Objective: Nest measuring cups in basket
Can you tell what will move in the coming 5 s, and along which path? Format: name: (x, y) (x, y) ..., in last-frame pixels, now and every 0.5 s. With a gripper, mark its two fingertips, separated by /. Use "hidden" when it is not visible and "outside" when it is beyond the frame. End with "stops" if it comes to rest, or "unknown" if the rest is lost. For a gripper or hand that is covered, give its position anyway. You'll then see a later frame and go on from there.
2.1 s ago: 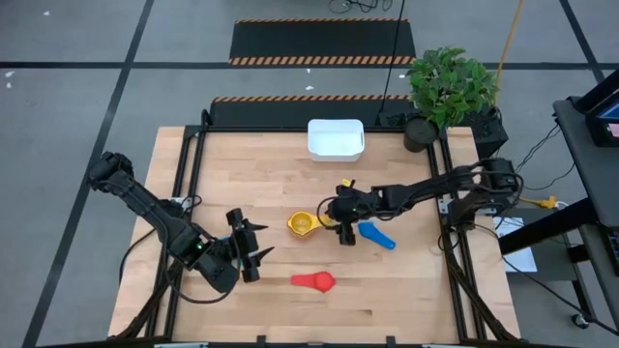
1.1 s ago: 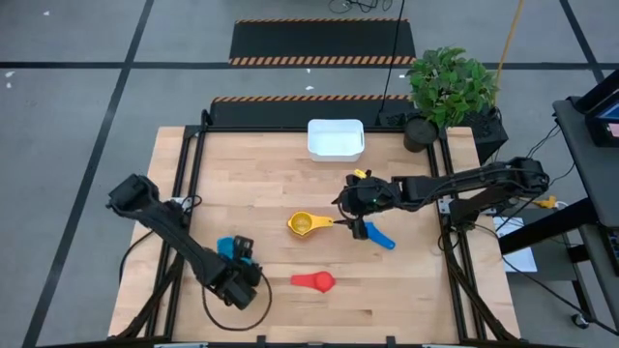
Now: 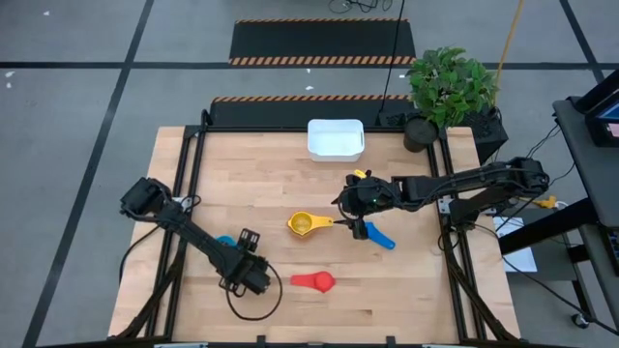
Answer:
teal measuring cup: (232, 249) (232, 249) hidden hidden hidden hidden hidden hidden hidden hidden (272, 240)
robot's left gripper: (247, 248)/(240, 263) (245, 245)/(238, 260) (244, 251)/(241, 259) (249, 244)/(248, 253) (253, 240)/(253, 249) (261, 244)/(260, 254) (271, 252)/(270, 262) (275, 255)/(274, 266) (275, 256)/(274, 266) (279, 243)/(279, 259) (278, 227)/(280, 252)
robot's right gripper: (334, 221)/(332, 204) (334, 222)/(332, 204) (333, 220)/(331, 202) (323, 223)/(321, 204) (303, 247)/(301, 230) (278, 251)/(275, 241) (274, 258)/(270, 253) (273, 260)/(270, 258) (272, 259)/(271, 258) (272, 254)/(272, 254) (284, 243)/(284, 243)

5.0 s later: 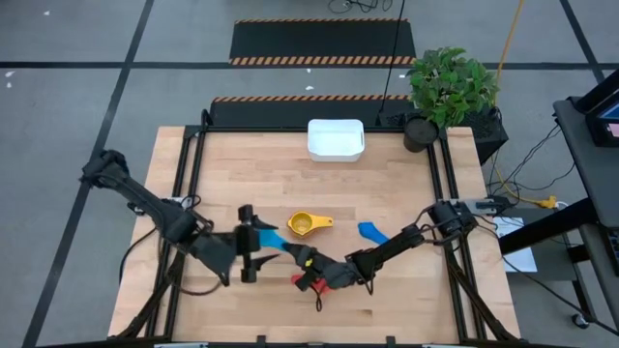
teal measuring cup: (272, 240) (288, 233) (304, 227) stops
robot's left gripper: (278, 227)/(280, 252) (275, 213)/(278, 233) (274, 206)/(279, 221) (274, 211)/(278, 226) (274, 211)/(278, 226) (274, 211)/(278, 226) (274, 211)/(278, 226) (274, 212)/(278, 227) (274, 212)/(278, 227) (275, 214)/(278, 229) (275, 219)/(277, 234)
robot's right gripper: (284, 243)/(284, 243) (309, 233)/(309, 233) (331, 225)/(331, 225) (323, 221)/(323, 221) (322, 215)/(322, 215) (322, 213)/(322, 213) (320, 215)/(320, 215) (319, 216)/(319, 214) (320, 218)/(319, 211) stops

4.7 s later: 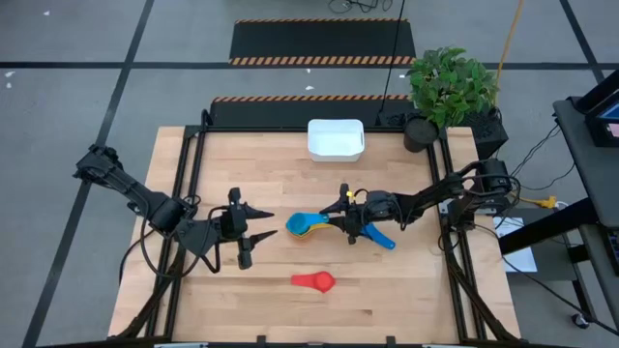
robot's left gripper: (275, 216)/(278, 231) (275, 219)/(277, 235) (275, 219)/(277, 235) (296, 254)/(295, 270) (314, 283)/(310, 297) (305, 292)/(302, 296) (298, 290)/(296, 293) (293, 275)/(286, 282) (293, 270)/(286, 274) (294, 270)/(290, 271) (296, 272)/(293, 273)
robot's right gripper: (320, 220)/(319, 213) (328, 222)/(326, 215) (331, 221)/(330, 214) (339, 229)/(337, 221) (356, 251)/(354, 242) (371, 268)/(368, 260) (375, 275)/(371, 266) (374, 273)/(370, 264) (370, 265)/(367, 256) (362, 246)/(360, 238) (357, 233)/(356, 224)

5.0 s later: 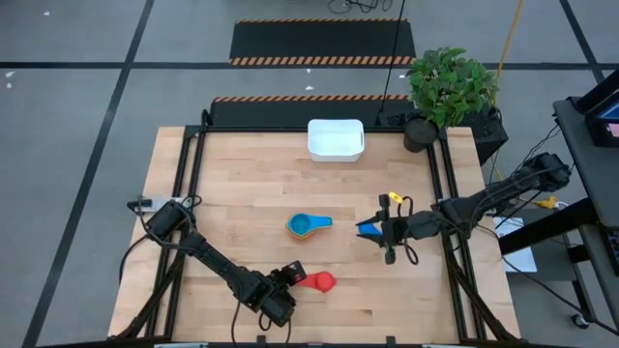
red measuring cup: (315, 281) (316, 281) (319, 281) (323, 272) (330, 242) (336, 221) (334, 233) (332, 231) (335, 224) (343, 227) (351, 230)
robot's left gripper: (296, 272)/(293, 273) (297, 276)/(291, 279) (298, 285)/(295, 286) (307, 281)/(307, 281) (317, 249)/(317, 250) (321, 235)/(321, 235) (316, 243)/(316, 243) (315, 238)/(314, 239) (314, 228)/(316, 241) (301, 215)/(307, 231) (322, 223)/(326, 242)
robot's right gripper: (357, 233)/(356, 224) (358, 235)/(357, 226) (358, 235)/(357, 227) (358, 235)/(357, 226) (353, 228)/(354, 219) (337, 238)/(338, 228) (322, 241)/(322, 231) (319, 235)/(319, 235) (327, 230)/(327, 229) (338, 231)/(338, 231) (356, 235)/(356, 234)

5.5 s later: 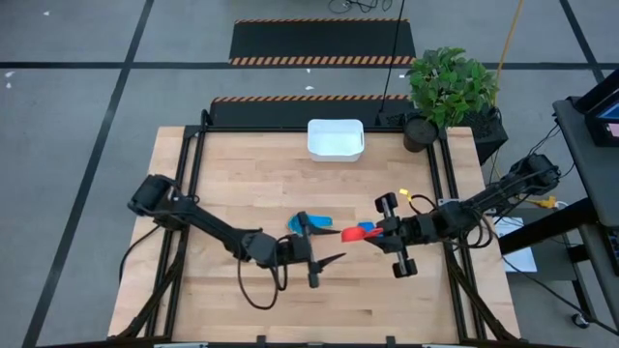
red measuring cup: (360, 233) (360, 233) (356, 231) (357, 230) (358, 230) (358, 231) (353, 233) (332, 245) (321, 251) stops
robot's left gripper: (341, 233)/(345, 254) (348, 235)/(350, 252) (350, 239)/(351, 249) (350, 239)/(351, 248) (349, 239)/(350, 248) (350, 243)/(350, 244) (345, 240)/(345, 241) (308, 245)/(308, 246) (302, 255)/(302, 256) stops
robot's right gripper: (366, 237)/(366, 237) (366, 235)/(366, 234) (359, 229)/(359, 229) (363, 230)/(363, 230) (363, 230)/(363, 230) (363, 231)/(363, 231) (367, 236)/(363, 227) (366, 236)/(363, 216) (361, 253)/(355, 234) (351, 260)/(343, 242) (348, 263)/(341, 249)

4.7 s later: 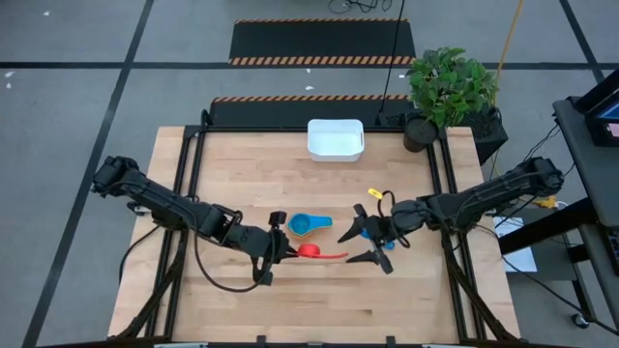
red measuring cup: (317, 252) (319, 250) (318, 246) (318, 242) (314, 239) (310, 237) (308, 232) (305, 228) stops
robot's left gripper: (298, 254)/(298, 255) (300, 252)/(300, 253) (300, 251)/(300, 251) (302, 235)/(301, 249) (280, 218)/(283, 234) (279, 213)/(282, 227) stops
robot's right gripper: (346, 261)/(339, 243) (345, 258)/(340, 246) (341, 248)/(340, 246) (342, 245)/(342, 245) (343, 238)/(343, 238) (332, 233)/(332, 233) (323, 226)/(323, 226) (319, 222)/(319, 222) (319, 220)/(319, 220) (320, 219)/(319, 217) (320, 217)/(320, 212)

